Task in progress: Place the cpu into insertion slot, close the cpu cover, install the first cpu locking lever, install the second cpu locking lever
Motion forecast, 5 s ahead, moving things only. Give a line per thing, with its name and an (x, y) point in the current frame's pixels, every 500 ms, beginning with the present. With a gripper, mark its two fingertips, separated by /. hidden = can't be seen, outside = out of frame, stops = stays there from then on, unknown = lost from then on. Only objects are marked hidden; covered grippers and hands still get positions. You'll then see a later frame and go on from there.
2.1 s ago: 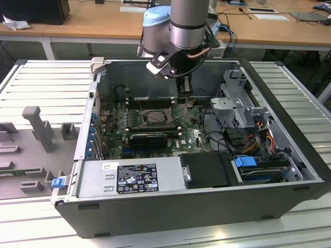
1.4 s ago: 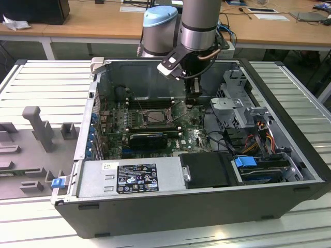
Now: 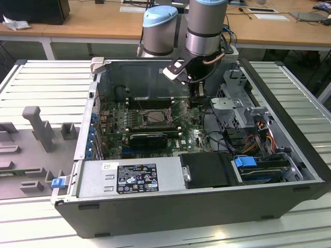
metal CPU socket cover: (178, 111) (172, 110) (168, 110) (166, 110) (161, 112) (157, 115) stops
gripper: (193, 108)/(193, 107) (189, 108)/(189, 107) (179, 108)/(179, 108) (173, 108)/(173, 108) (165, 110)/(165, 110) (163, 112)/(162, 112) (159, 112)/(159, 112) (156, 112)/(156, 112) (156, 110)/(156, 110) (156, 107)/(156, 107) (156, 103)/(156, 103)

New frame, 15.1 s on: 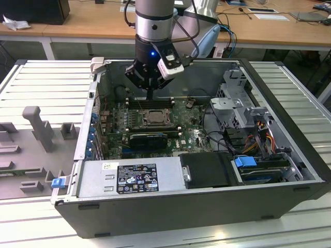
gripper: (150, 100)/(150, 100) (149, 100)/(148, 100) (147, 100)/(147, 100) (146, 100)/(146, 100) (143, 100)/(143, 100) (142, 101)/(141, 101) (135, 102)/(135, 102) (130, 102)/(130, 102) (130, 100)/(130, 100) (131, 97)/(130, 97) (139, 98)/(139, 98)

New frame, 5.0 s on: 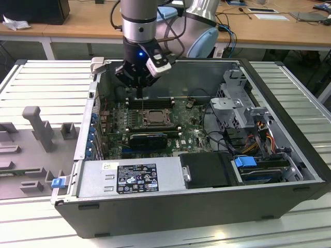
metal CPU locking lever: (142, 101) (153, 105) (153, 105) (153, 105) (153, 106) (154, 107) (154, 108) stops
gripper: (139, 98)/(139, 98) (150, 99)/(150, 99) (151, 99)/(151, 99) (153, 100)/(153, 100) (155, 102)/(155, 102) (157, 103)/(157, 103) (158, 104)/(158, 104) (159, 106)/(159, 106) (160, 108)/(159, 108) stops

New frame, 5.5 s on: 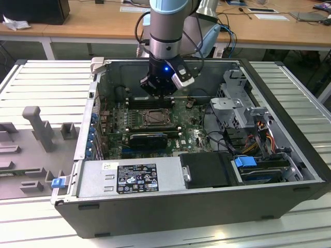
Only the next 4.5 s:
gripper: (160, 105)/(160, 105) (160, 105)/(160, 105) (161, 106)/(160, 106) (161, 103)/(161, 103) (162, 105)/(162, 105) (162, 112)/(162, 112) (162, 118)/(162, 118) (154, 121)/(154, 121) (149, 123)/(149, 123) (147, 126)/(147, 126)

